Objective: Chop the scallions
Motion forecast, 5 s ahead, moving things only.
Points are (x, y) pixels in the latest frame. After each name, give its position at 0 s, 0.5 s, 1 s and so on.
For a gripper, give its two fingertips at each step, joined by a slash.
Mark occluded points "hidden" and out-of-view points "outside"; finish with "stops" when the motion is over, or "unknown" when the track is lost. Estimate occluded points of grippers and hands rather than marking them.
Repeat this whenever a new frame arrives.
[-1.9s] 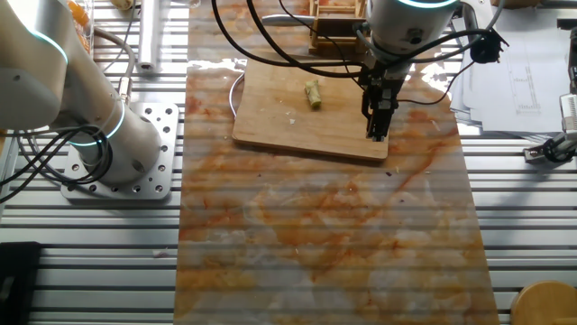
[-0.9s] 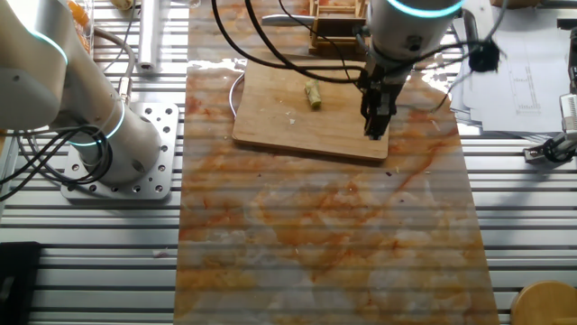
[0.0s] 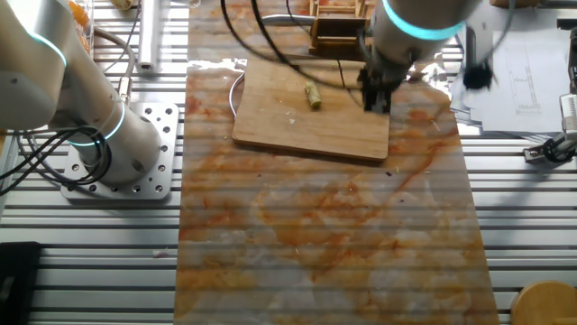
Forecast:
gripper: (366, 95)/(366, 96) (381, 74)/(381, 74) (381, 73)/(381, 73) (380, 74)/(380, 74) (381, 74)/(381, 74) (377, 55)/(377, 55) (362, 23)/(361, 30) (352, 16)/(351, 24) (352, 20)/(352, 20) (352, 20)/(352, 20) (344, 14)/(344, 23)

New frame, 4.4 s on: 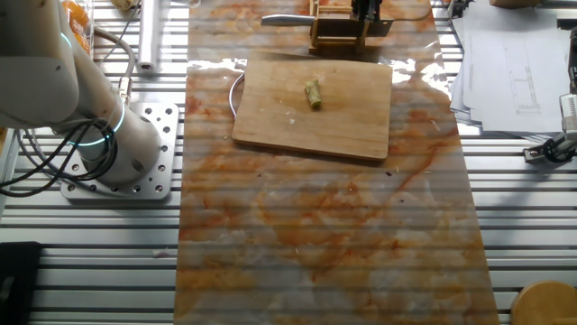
steel cleaver: (333, 25) (333, 25) (333, 25) (333, 25) (333, 25) (333, 25) (333, 25) (333, 26) (341, 13) (350, 2) (356, 0)
gripper: (352, 20)/(352, 20) (346, 16)/(346, 23) (335, 12)/(336, 28) (330, 19)/(331, 34) (330, 25)/(331, 40) (328, 29)/(329, 44) (328, 31)/(329, 45) (327, 37)/(328, 39) (332, 26)/(332, 27) (350, 9)/(350, 9) (355, 6)/(355, 7)

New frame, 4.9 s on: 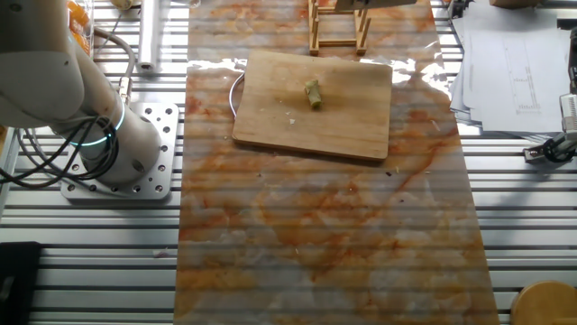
steel cleaver: (355, 0) (357, 0) (357, 2) (355, 6) (343, 21) (331, 36) (331, 36) (329, 40) (324, 48) (321, 55) (319, 62)
wooden knife rack: (338, 24) (338, 24) (341, 23) (349, 18) (371, 10) (393, 3) stops
gripper: (354, 8)/(354, 8) (356, 6)/(356, 6) (356, 6)/(356, 6) (356, 11)/(356, 11) (333, 39)/(333, 39) (326, 48)/(326, 48) (325, 48)/(325, 48) (325, 48)/(325, 48) (319, 58)/(319, 59) (315, 70)/(315, 71) (314, 76)/(314, 77)

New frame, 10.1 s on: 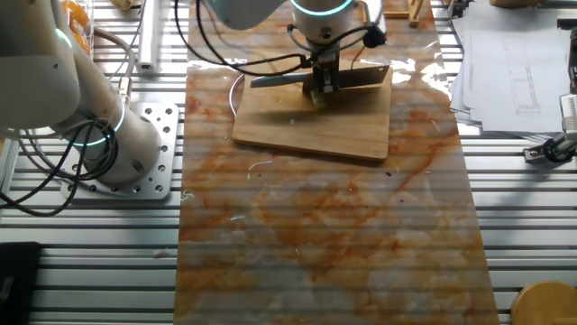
steel cleaver: (325, 78) (319, 71) (317, 71) (316, 76) (315, 79) (313, 80) (313, 81) (320, 83) (330, 80) stops
pale green scallion stalk: (316, 97) (317, 98) (318, 99) (318, 100) (318, 100) (317, 99) (319, 98) (326, 98) (334, 96) stops
gripper: (324, 87)/(324, 88) (320, 81)/(320, 81) (311, 84)/(311, 84) (315, 87)/(315, 88) (314, 89)/(314, 89) (313, 89)/(313, 90) (311, 91)/(311, 92) (326, 93)/(326, 94) (331, 90)/(331, 90) stops

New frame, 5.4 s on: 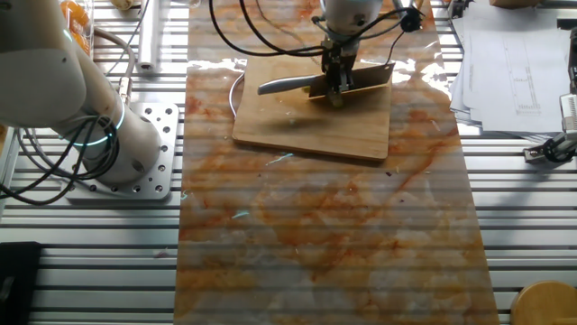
pale green scallion stalk: (335, 97) (331, 97) (330, 98) (331, 98) (331, 98) (330, 99) (329, 100) (332, 98) (336, 97) (332, 100) (326, 105)
gripper: (330, 91)/(330, 92) (325, 91)/(325, 91) (327, 93)/(327, 94) (336, 92)/(336, 92) (331, 90)/(332, 91) (325, 91)/(325, 92) (324, 95)/(325, 96) (333, 94)/(334, 94) (341, 92)/(341, 92) (332, 93)/(332, 93) (320, 99)/(320, 100)

